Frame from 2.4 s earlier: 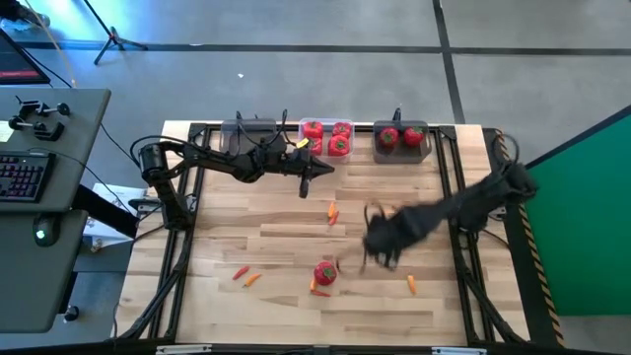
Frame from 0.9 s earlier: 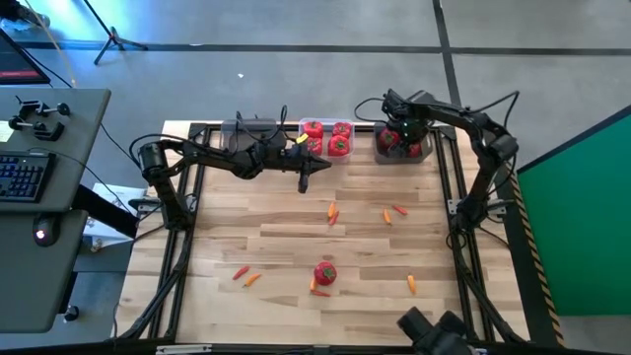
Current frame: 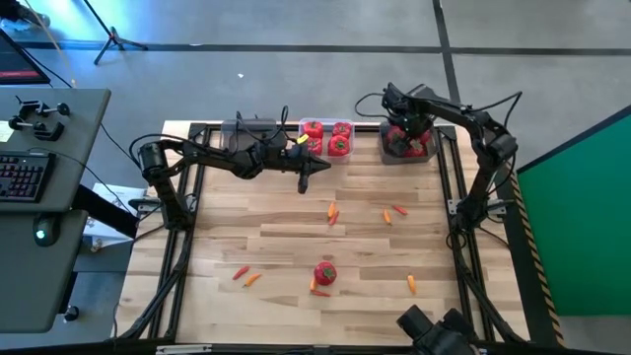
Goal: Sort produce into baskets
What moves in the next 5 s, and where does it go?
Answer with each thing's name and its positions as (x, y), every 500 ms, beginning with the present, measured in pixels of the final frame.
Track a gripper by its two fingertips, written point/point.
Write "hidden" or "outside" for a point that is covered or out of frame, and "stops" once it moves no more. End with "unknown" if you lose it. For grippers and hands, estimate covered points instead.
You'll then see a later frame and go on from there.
red tomato: (325, 273) (325, 273) (325, 273) (325, 273) (325, 273) (325, 273) (325, 273) (325, 273) (325, 273) (324, 269) (336, 244)
robot's left gripper: (331, 165)/(331, 165) (327, 160)/(327, 160) (327, 160)/(327, 160) (326, 157)/(326, 157) (325, 154)/(325, 154) (325, 155)/(325, 155) (325, 157)/(325, 157) (326, 162)/(326, 162) (326, 162)/(326, 162) (325, 163)/(325, 163) (323, 158)/(323, 158)
robot's right gripper: (408, 149)/(419, 137) (387, 142)/(388, 141) (382, 140)/(382, 139) (380, 134)/(380, 134) (376, 128)/(376, 128) (357, 179)/(357, 179) (340, 246)/(342, 232) (326, 276)/(325, 251) (326, 278)/(323, 254) (327, 282)/(324, 259) (327, 265)/(326, 248)

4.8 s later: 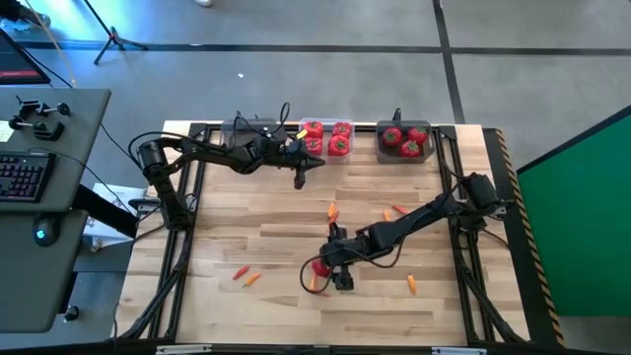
red tomato: (322, 266) (356, 210) (384, 163) (387, 154) stops
robot's left gripper: (325, 162)/(325, 162) (323, 156)/(323, 156) (323, 157)/(323, 157) (324, 156)/(324, 156) (324, 156)/(324, 156) (323, 155)/(324, 158) (323, 155)/(324, 159) (323, 158)/(323, 159) (327, 178)/(327, 178) (326, 199)/(327, 203) (325, 200)/(328, 205)
robot's right gripper: (325, 275)/(323, 255) (345, 229)/(348, 213) (385, 167)/(396, 156) (389, 148)/(401, 141) (388, 154)/(401, 144) (386, 153)/(401, 140) (391, 149)/(399, 142) (381, 140)/(381, 139) (367, 175)/(367, 175) stops

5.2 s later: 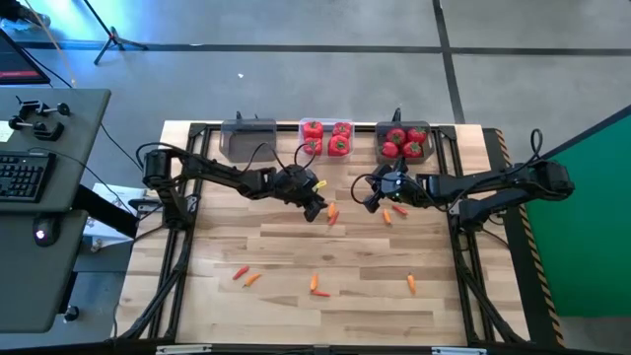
robot's left gripper: (325, 201)/(328, 206) (326, 203)/(330, 208) (329, 209)/(333, 214) (331, 207)/(332, 208) (316, 182)/(316, 182) (270, 150)/(270, 150) (263, 143)/(263, 143) (265, 142)/(268, 144) (271, 133)/(278, 138) (273, 131)/(279, 137) (281, 149)/(284, 156)
robot's right gripper: (366, 179)/(366, 179) (365, 179)/(365, 179) (365, 178)/(365, 178) (365, 178)/(365, 178) (365, 178)/(365, 178) (363, 177)/(363, 177) (363, 177)/(363, 177) (363, 174)/(363, 174) (370, 189)/(375, 182) (395, 214)/(403, 205) (400, 217)/(404, 210)

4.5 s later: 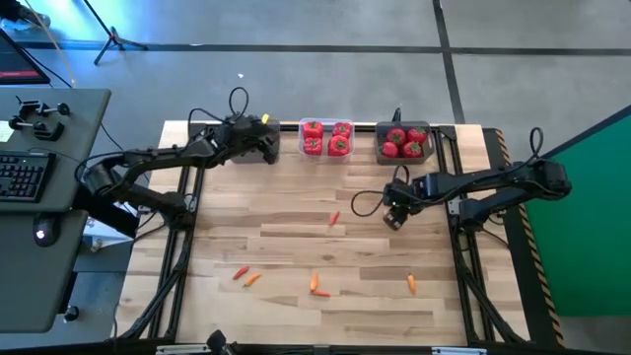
red chili pepper: hidden hidden hidden (347, 189) (337, 183) (327, 176) (327, 175) (313, 162) hidden hidden hidden
robot's left gripper: (273, 130)/(279, 136) (281, 148)/(284, 156) (284, 155)/(286, 163) (293, 165)/(293, 173) (314, 163)/(314, 174) (330, 169)/(329, 176) (329, 171)/(329, 171) (307, 156)/(307, 156) (261, 136)/(261, 136) (259, 139)/(259, 140) (258, 130)/(263, 135)
robot's right gripper: (394, 213)/(402, 205) (400, 217)/(404, 210) (396, 213)/(396, 213) (335, 184)/(335, 183) (327, 179)/(327, 178) (326, 179)/(326, 178) (327, 178)/(328, 173) (327, 184)/(331, 171) stops

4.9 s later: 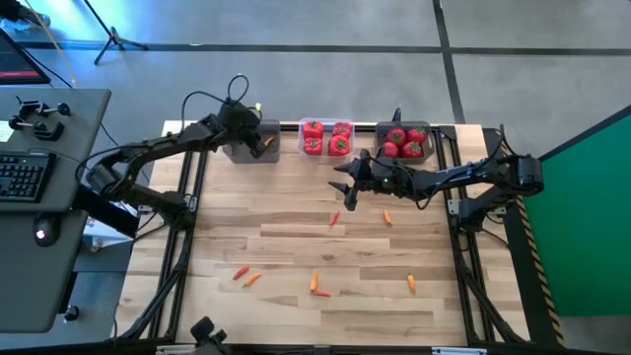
robot's left gripper: (258, 129)/(262, 135) (266, 149)/(268, 152) (265, 201)/(265, 203) (246, 241)/(246, 244) (234, 269)/(235, 277) (236, 267)/(240, 274) (239, 268)/(242, 273) (242, 250)/(243, 252) (237, 257)/(240, 264) (235, 257)/(237, 262) (252, 209)/(252, 209)
robot's right gripper: (329, 182)/(333, 169) (330, 190)/(333, 177) (331, 195)/(333, 182) (331, 195)/(333, 182) (331, 195)/(333, 182) (331, 194)/(334, 180) (331, 194)/(334, 180) (331, 194)/(334, 180) (332, 194)/(335, 180) (332, 193)/(335, 179) (333, 188)/(336, 175)

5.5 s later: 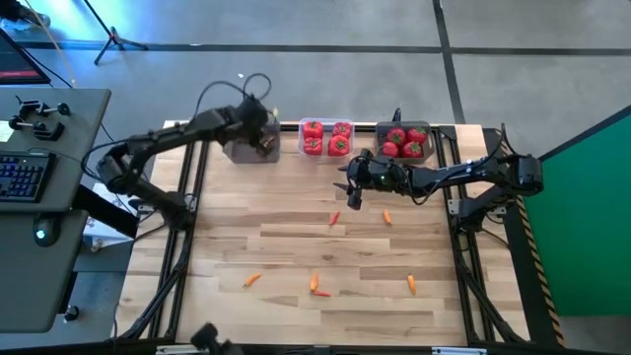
orange chili pepper: (411, 284) (411, 284) (411, 284) (411, 284) (411, 284) (411, 284) (411, 284) hidden hidden (315, 173) (312, 168)
robot's left gripper: (259, 134)/(260, 135) (260, 136)/(261, 136) (262, 133)/(266, 138) (274, 127)/(274, 127) (280, 137)/(280, 138) (282, 139)/(282, 140) (283, 140)/(283, 140) (283, 146)/(283, 146) (286, 149)/(286, 149) (292, 163)/(292, 166) (299, 167)/(299, 175)
robot's right gripper: (334, 184)/(337, 170) (334, 184)/(338, 171) (338, 182)/(345, 170) (357, 204)/(364, 192) (387, 264)/(397, 254) (406, 278)/(418, 267) (406, 287)/(414, 278) (408, 281)/(410, 278) (377, 237)/(377, 237) (322, 178)/(322, 178) (312, 166)/(312, 166)

